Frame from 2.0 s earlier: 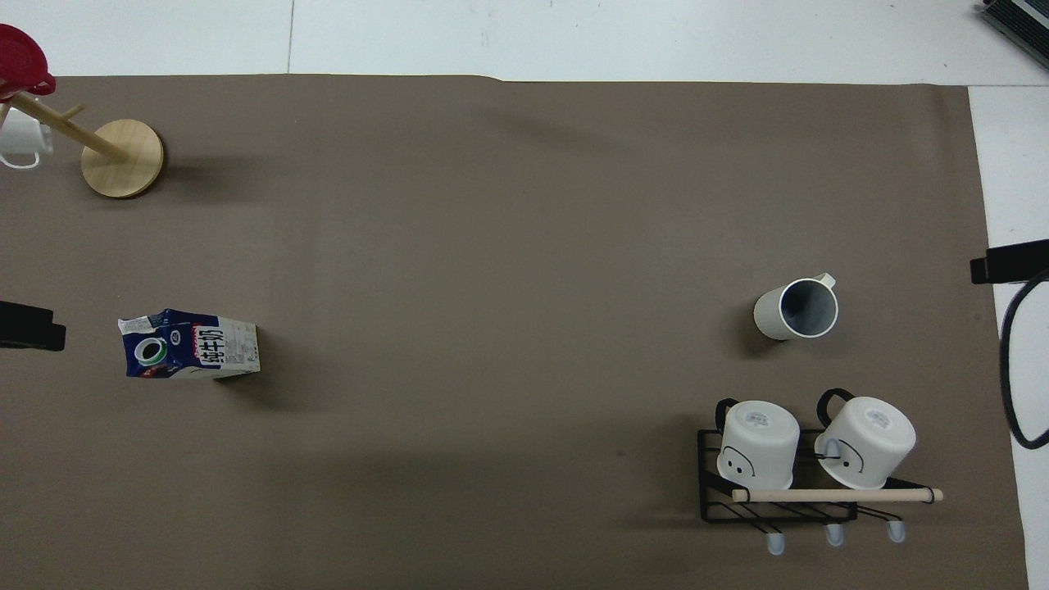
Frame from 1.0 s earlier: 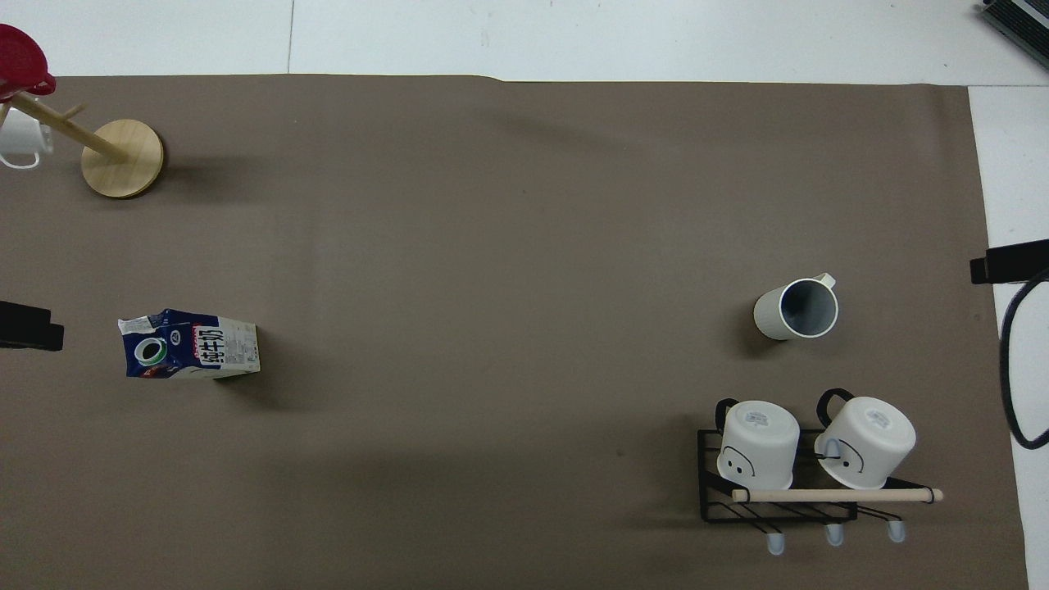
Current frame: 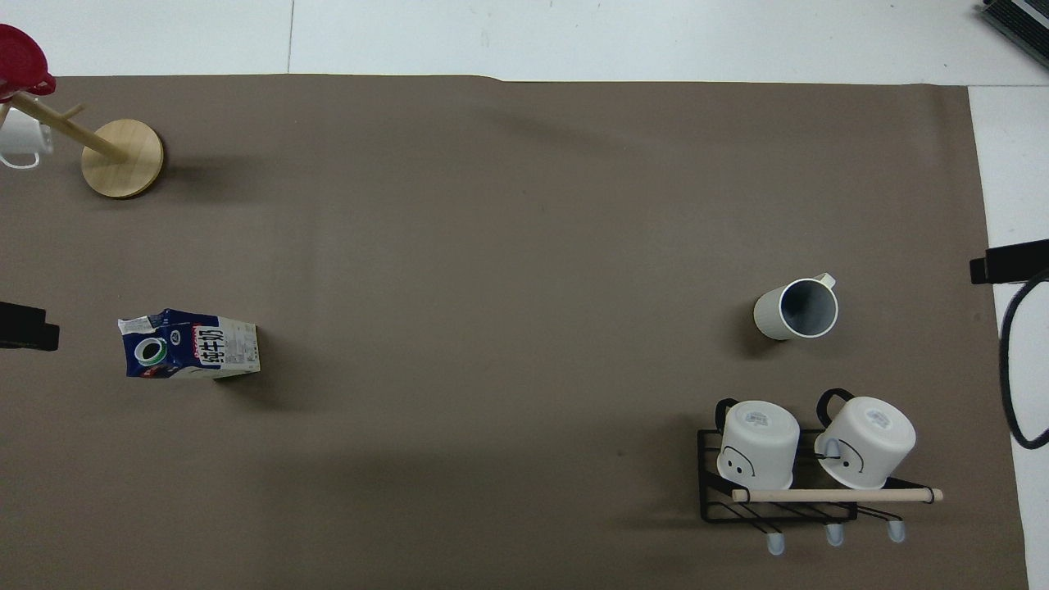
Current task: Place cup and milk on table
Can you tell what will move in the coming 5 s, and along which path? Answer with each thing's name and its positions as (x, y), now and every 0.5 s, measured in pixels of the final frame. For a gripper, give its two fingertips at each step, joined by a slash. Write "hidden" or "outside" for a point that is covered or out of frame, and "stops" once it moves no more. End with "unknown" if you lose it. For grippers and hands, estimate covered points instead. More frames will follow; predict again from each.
robot's left gripper: (46, 338)/outside (59, 336)/outside (58, 334)/outside (58, 333)/outside (58, 333)/outside (58, 333)/outside (58, 330)/outside (59, 329)/outside (63, 326)/outside (74, 323)/outside (84, 316)/outside

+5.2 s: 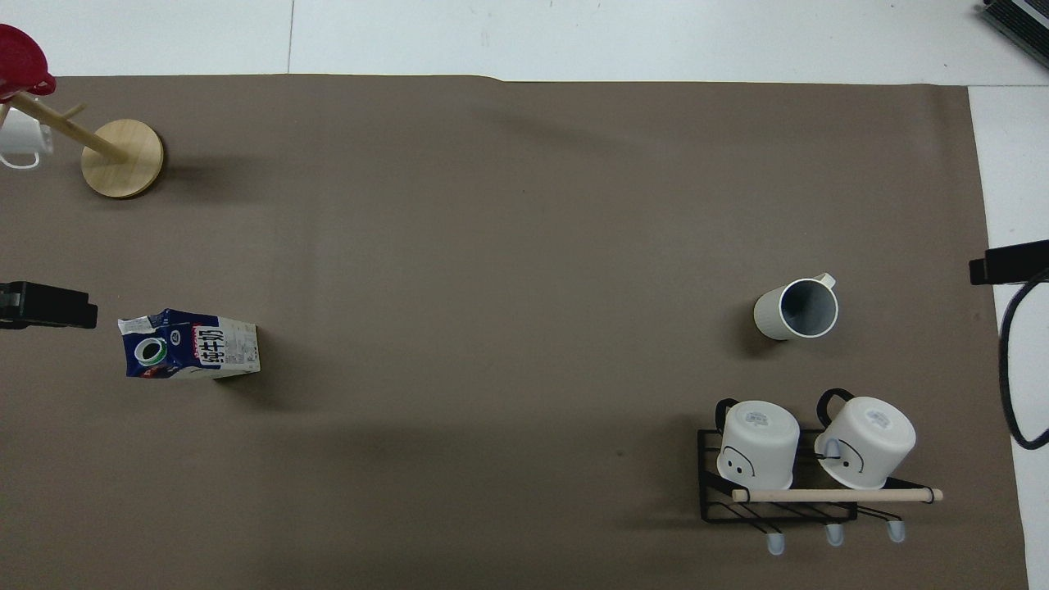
white cup with grey interior: (797, 310) (797, 310) (797, 310) (797, 310) (797, 310) (797, 310) (797, 310) (797, 310) (795, 309) (793, 305) (768, 298)
robot's left gripper: (93, 313)/outside (116, 322)/(24, 324) (125, 319)/(36, 320) (123, 314)/(34, 316) (128, 317)/(40, 319) (139, 322)/(54, 323) (157, 328)/(75, 330) (171, 349)/(93, 351) (179, 349)/(102, 351) (183, 345)/(108, 347) (190, 349)/(117, 349)
robot's right gripper: outside/(980, 271) outside/(980, 271) outside/(980, 271) outside/(979, 272) (921, 275)/(834, 289) (829, 294)/(760, 301) (817, 300)/(752, 304) (808, 301)/(747, 303) (785, 304)/(750, 305) (768, 299)/(765, 299) (719, 283)/(716, 283)

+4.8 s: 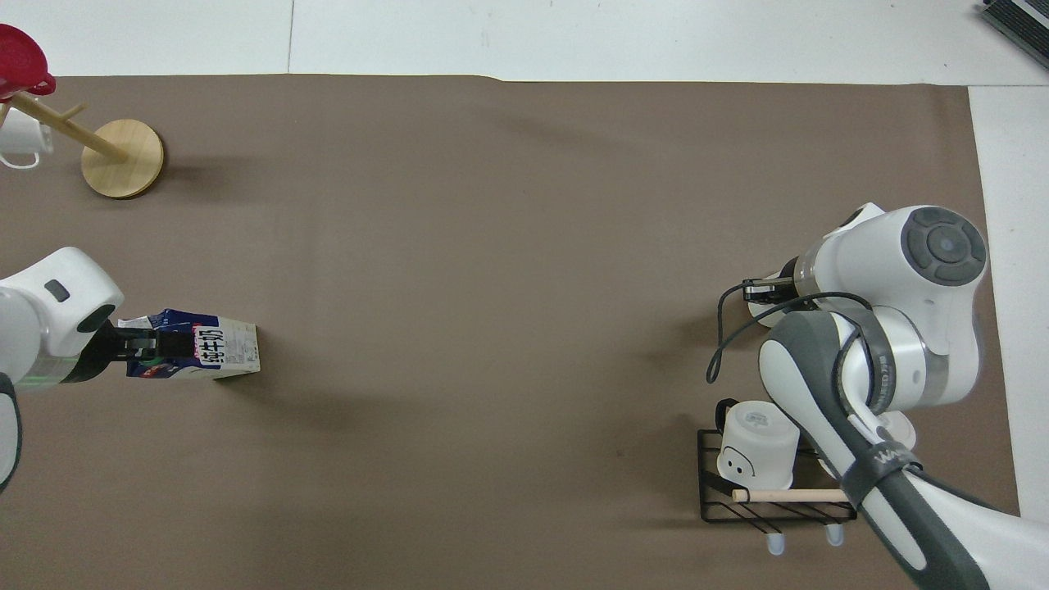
blue and white milk carton: (190, 346) (190, 346) (190, 346) (188, 346) (178, 347) (176, 346) (174, 343) (198, 335) (280, 339) (407, 329) (420, 329)
white cup with grey interior: (792, 302) (723, 290) hidden hidden hidden hidden hidden (515, 323) stops
robot's left gripper: (190, 347)/(117, 348) (185, 350)/(123, 349) (179, 350)/(134, 349) (177, 351)/(133, 350) (165, 343)/(119, 342) (163, 346)/(122, 345) (152, 332)/(113, 331) (198, 328)/(160, 328) (339, 343)/(304, 347) (395, 329)/(362, 334) (407, 330)/(375, 335)
robot's right gripper: (744, 288)/(741, 288) (649, 283)/(646, 283) (544, 293)/(541, 292) (499, 315)/(496, 314) (495, 318)/(492, 318) (507, 322)/(482, 314) (537, 307)/(476, 287) (659, 276)/(586, 262) (782, 266)/(701, 257) (911, 264)/(825, 255) (1000, 273)/(907, 260)

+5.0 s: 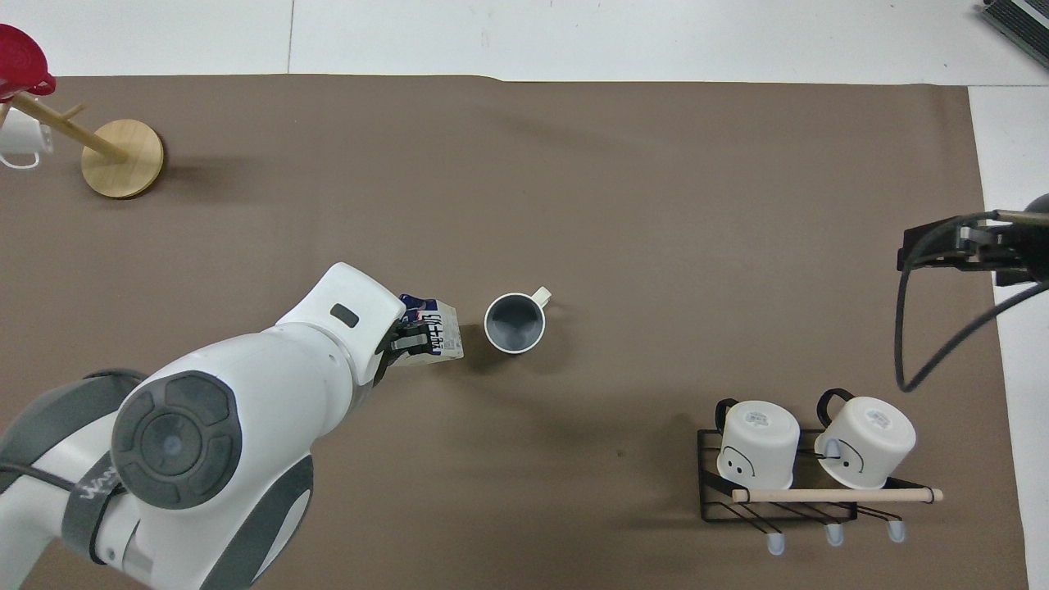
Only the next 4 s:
blue and white milk carton: (420, 329) (432, 323) (440, 324) (443, 331) stops
robot's left gripper: (407, 330)/(375, 335) (421, 317)/(391, 323) (424, 318)/(395, 323) (436, 323)/(396, 329) (448, 323)/(386, 332) (440, 339)/(365, 350) (347, 321)/(261, 330) (145, 295)/(47, 296) (91, 308)/outside
robot's right gripper: (999, 273)/(905, 260) outside/(963, 280) outside/(968, 286) outside/(1007, 293) outside/(994, 284) outside/(994, 282) outside/(994, 282) outside/(1002, 281) outside/(1008, 281)

